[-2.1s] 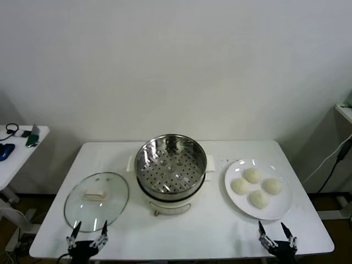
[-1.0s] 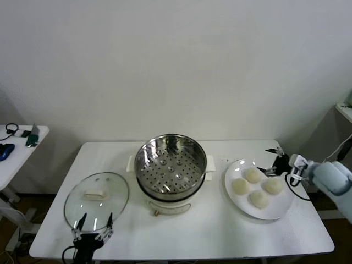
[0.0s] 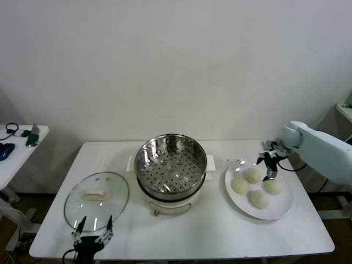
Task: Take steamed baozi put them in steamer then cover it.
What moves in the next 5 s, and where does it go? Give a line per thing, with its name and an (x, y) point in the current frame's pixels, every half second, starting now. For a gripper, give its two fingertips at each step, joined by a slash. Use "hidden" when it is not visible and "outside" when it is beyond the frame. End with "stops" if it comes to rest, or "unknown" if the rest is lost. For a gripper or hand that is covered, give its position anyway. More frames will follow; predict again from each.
white baozi: (253, 175) (246, 160) (239, 145) (215, 135) (183, 139) (174, 150) (171, 154) stops
robot's left gripper: (86, 217)/(111, 215) (87, 217)/(112, 216) (86, 218)/(111, 217) (87, 214)/(111, 213) (87, 212)/(112, 211) (88, 211)/(112, 211) (88, 212)/(113, 212) (90, 212)/(115, 212) (89, 210)/(114, 210) (88, 213)/(112, 213) (88, 215)/(113, 214)
robot's right gripper: (255, 164)/(261, 181) (250, 167)/(254, 181) (242, 147)/(247, 160) (193, 120)/(208, 130) (171, 142)/(188, 146) (165, 153)/(181, 155) (162, 146)/(182, 150) (213, 130)/(229, 145) (246, 161)/(254, 180) (243, 173)/(248, 192) (240, 175)/(243, 192)

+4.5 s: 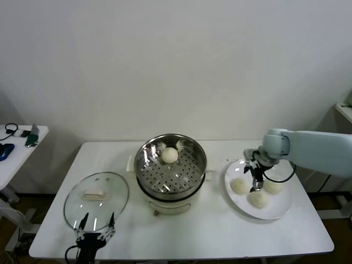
white baozi: (240, 186) (240, 185) (239, 185) (235, 162) (202, 140) (168, 149) (157, 161) (154, 164) (152, 167) stops
robot's left gripper: (88, 213)/(112, 213) (88, 215)/(113, 214) (89, 214)/(114, 213) (87, 212)/(112, 211) (88, 207)/(113, 207) (87, 206)/(112, 205) (87, 207)/(112, 206) (90, 206)/(115, 206) (88, 205)/(113, 205) (87, 205)/(112, 204) (86, 208)/(111, 207)
robot's right gripper: (243, 173)/(248, 192) (240, 175)/(243, 192) (239, 176)/(242, 189) (236, 152)/(240, 165) (191, 124)/(196, 139) (160, 147)/(164, 161) (151, 158)/(156, 172) (158, 148)/(165, 166) (224, 144)/(233, 164) (258, 175)/(266, 195) (260, 186)/(266, 205)

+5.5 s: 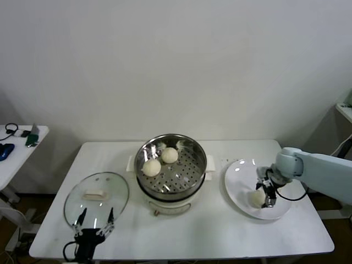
white baozi: (259, 199) (257, 193) (231, 145) (202, 163) (172, 182) stops
white baozi: hidden (273, 186) (273, 186) (273, 186) (273, 186) (273, 186) (273, 186) (273, 186) (273, 186) (272, 186) (261, 174)
robot's right gripper: (257, 189)/(263, 207) (254, 181)/(261, 196) (217, 135)/(230, 149) (169, 162)/(189, 168) (164, 181)/(183, 182) (165, 175)/(188, 178) (224, 141)/(242, 155) (269, 160)/(280, 178) (275, 174)/(284, 192) (269, 177)/(276, 194) (265, 170)/(271, 185)

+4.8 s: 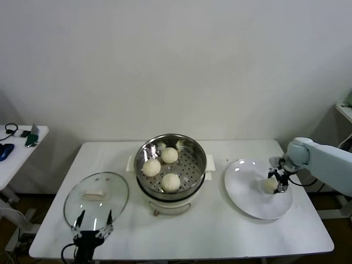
white baozi: (271, 185) (245, 156) (214, 145) (189, 157) (187, 162) (185, 167) stops
robot's left gripper: (84, 210)/(110, 210) (85, 206)/(111, 206) (84, 203)/(110, 203) (83, 203)/(109, 203) (81, 203)/(107, 203) (81, 202)/(108, 202) (81, 196)/(108, 197) (82, 187)/(109, 189) (80, 183)/(107, 186) (66, 178)/(92, 186) (81, 184)/(93, 195)
robot's right gripper: (269, 177)/(275, 192) (251, 147)/(257, 162) (202, 135)/(209, 152) (185, 155)/(192, 171) (183, 159)/(190, 175) (188, 146)/(195, 164) (198, 108)/(194, 127) (245, 99)/(229, 112) (269, 133)/(249, 140) (273, 179)/(252, 181) (275, 197)/(254, 198)

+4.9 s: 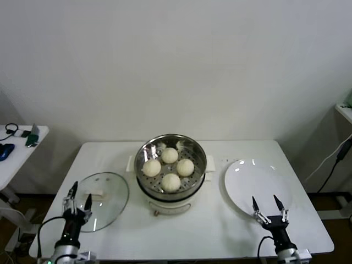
glass lid with white handle: (96, 202) (96, 202) (96, 202) (96, 201) (85, 188) (74, 176) (107, 159) (150, 157) (172, 162) stops
robot's left gripper: (78, 182)/(92, 194) (89, 186)/(96, 198) (89, 181)/(94, 193) (91, 182)/(94, 188) (91, 185)/(92, 186) (69, 161)/(70, 162) (87, 135)/(88, 136) (149, 137)/(150, 139) (175, 143)/(176, 144) (172, 144)/(172, 145) (168, 145)/(168, 146)
robot's right gripper: (275, 195)/(253, 196) (278, 202)/(256, 202) (280, 206)/(257, 206) (279, 206)/(257, 205) (279, 204)/(256, 203) (280, 204)/(257, 204) (278, 203)/(255, 203) (281, 202)/(258, 203) (283, 205)/(260, 205) stops

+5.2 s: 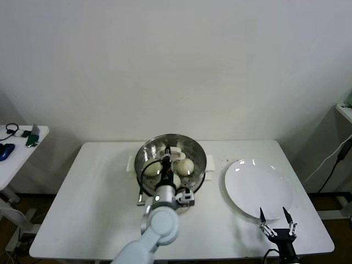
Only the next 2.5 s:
robot's left gripper: (168, 146)/(168, 147) (167, 144)/(168, 151) (157, 139)/(167, 155) (111, 159)/(133, 169) (91, 172)/(115, 173) (83, 185)/(107, 185)
robot's right gripper: (284, 207)/(261, 207) (283, 206)/(260, 206) (283, 205)/(260, 205) (286, 201)/(262, 201) stops

